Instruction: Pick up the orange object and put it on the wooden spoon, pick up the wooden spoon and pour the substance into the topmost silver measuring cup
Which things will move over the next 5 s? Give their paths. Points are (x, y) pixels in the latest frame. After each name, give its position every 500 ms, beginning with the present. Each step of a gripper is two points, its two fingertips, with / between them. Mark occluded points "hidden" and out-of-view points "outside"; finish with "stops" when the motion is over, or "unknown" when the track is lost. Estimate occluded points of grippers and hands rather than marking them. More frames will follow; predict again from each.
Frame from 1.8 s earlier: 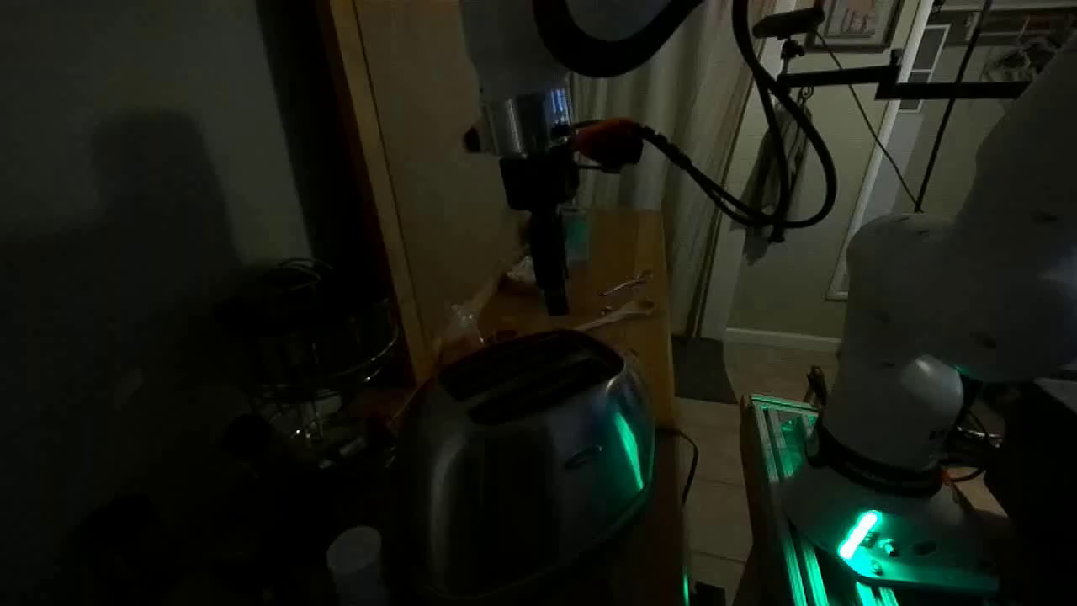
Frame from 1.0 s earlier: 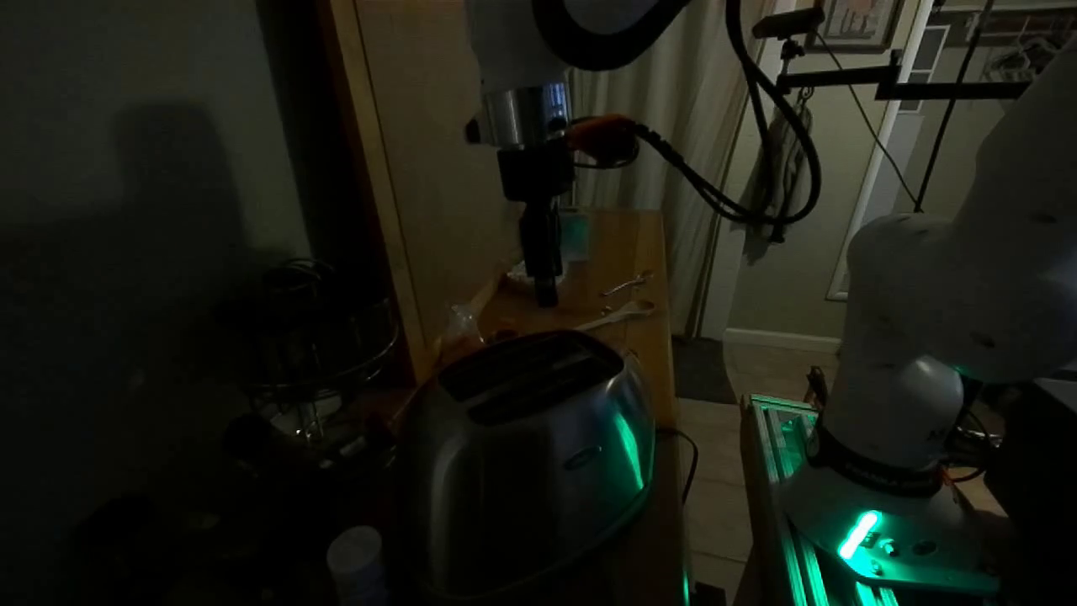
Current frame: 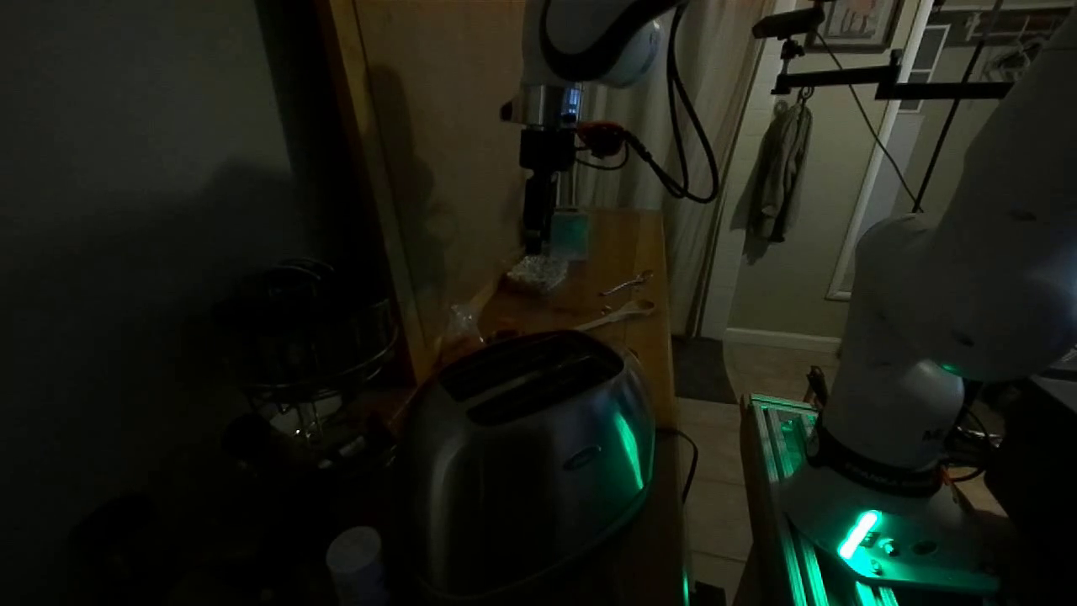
gripper: (543, 238)/(534, 252) (550, 248)/(536, 262) (544, 278)/(530, 291) (550, 280)/(536, 295) (558, 284)/(544, 298) (559, 293)/(546, 307) (559, 302)/(551, 310) (558, 306)/(555, 309) (557, 306)/(556, 308) (561, 300)/(560, 301) (576, 291)/(575, 292)

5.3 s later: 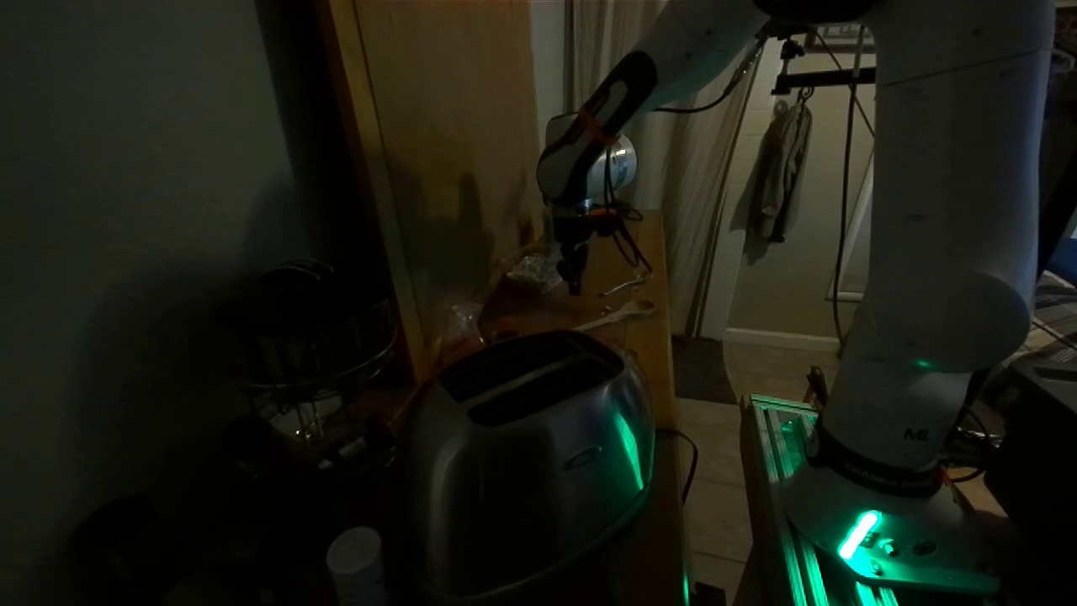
small orange object: (576, 295) (589, 294) (611, 291) (624, 298) (627, 301) (629, 304) (631, 305) (637, 305) stops
gripper: (576, 291)/(575, 292) (590, 291)/(589, 291) (613, 288)/(612, 289) (626, 295)/(625, 295) (629, 301)/(629, 302) (633, 299)/(630, 303) (638, 291)/(630, 302) (641, 295)/(638, 301) (642, 294)/(639, 300) (633, 283)/(629, 293) (623, 288)/(626, 296)

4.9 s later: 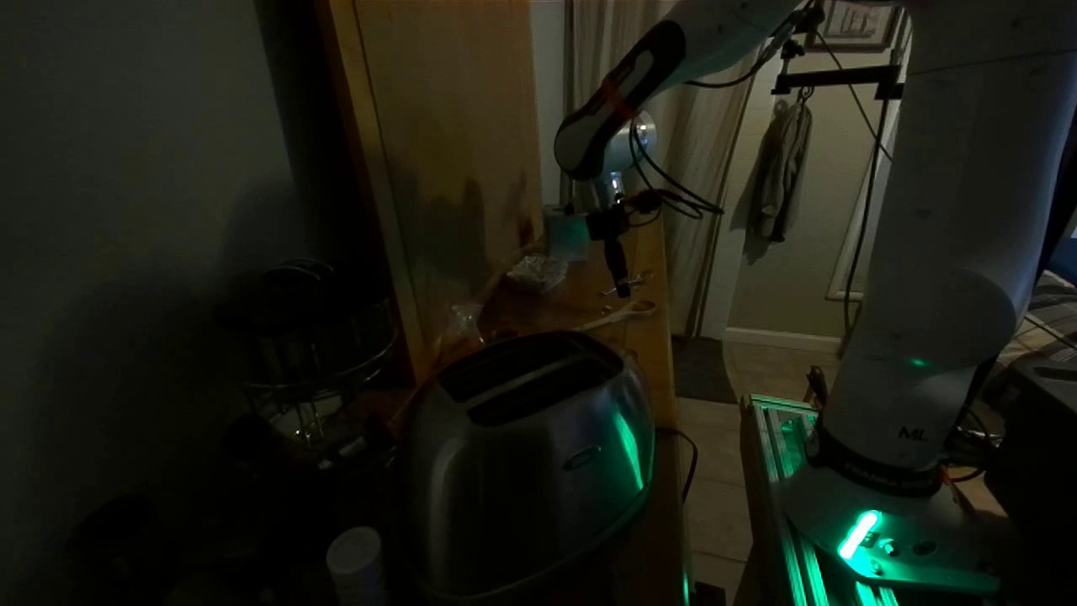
gripper: (623, 287)/(626, 295) (623, 293)/(628, 301) (610, 312)/(629, 321) (603, 307)/(629, 317) (581, 308)/(605, 322) (573, 308)/(596, 324) (567, 314)/(589, 330) (562, 319)/(577, 331) (560, 317)/(578, 333) (561, 320)/(571, 328) (564, 323)/(567, 325)

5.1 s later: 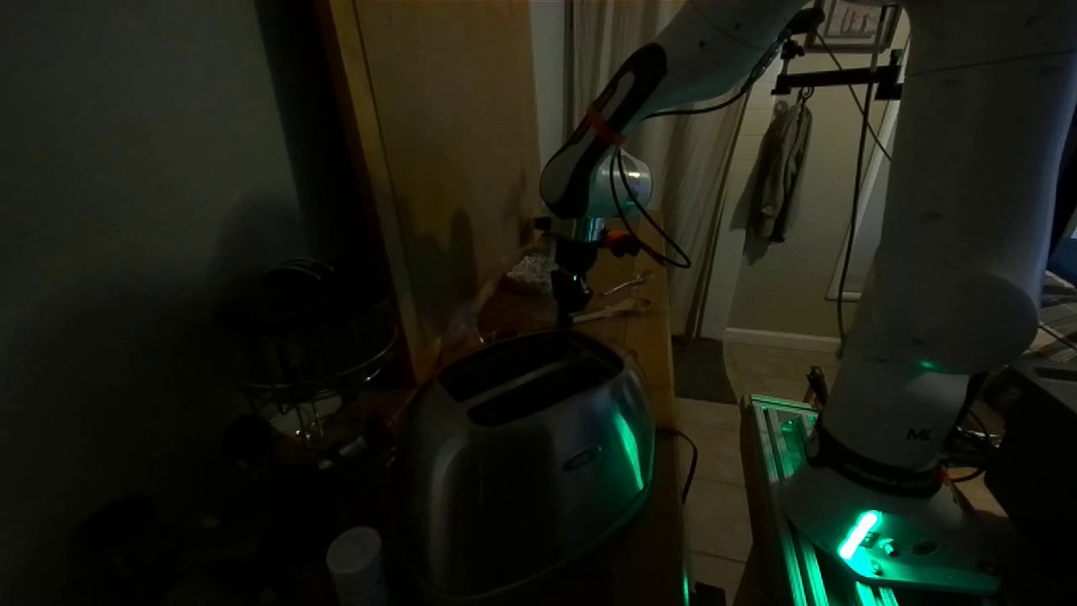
small orange object: (636, 301) (635, 301) (619, 286) (613, 277) (612, 274) (612, 274) (606, 281) (595, 296) (576, 305) (546, 308) (537, 311)
wooden spoon: (592, 315) (591, 315) (576, 298) (568, 289) (565, 286) (565, 286) (555, 290) (534, 299) (513, 301) (486, 301) (476, 303)
gripper: (564, 323)/(567, 325) (561, 323)/(564, 326) (546, 305)/(550, 308) (536, 293)/(540, 296) (533, 294)/(537, 297) (533, 294)/(537, 297) (523, 298)/(526, 301) (499, 305)/(502, 308) (482, 298)/(485, 301) (458, 299)/(462, 303) (448, 298)/(452, 302)

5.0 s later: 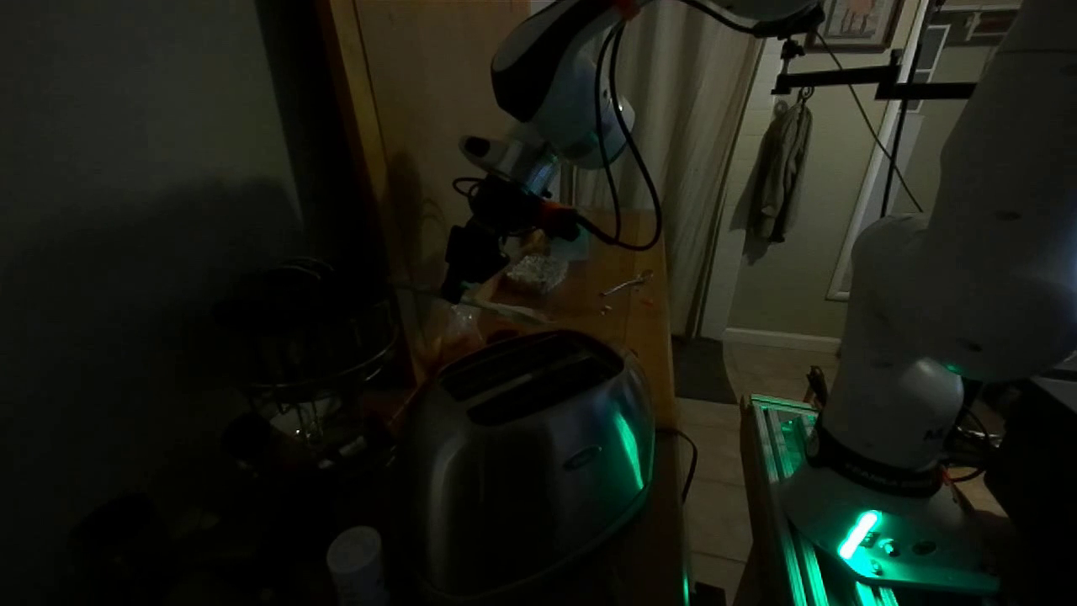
small orange object: (537, 311) (524, 318) (516, 321) (509, 321) (505, 324) (503, 325) (504, 328) (505, 331) (503, 335) hidden hidden
wooden spoon: (476, 303) (466, 306) (458, 302) (450, 297) (449, 293) (452, 289) (457, 285) stops
gripper: (448, 298)/(452, 302) (438, 302)/(443, 306) (432, 297)/(437, 301) (424, 289)/(428, 292) (423, 284)/(428, 288) (429, 278)/(434, 281) (435, 270)/(440, 273) (439, 260)/(445, 263) stops

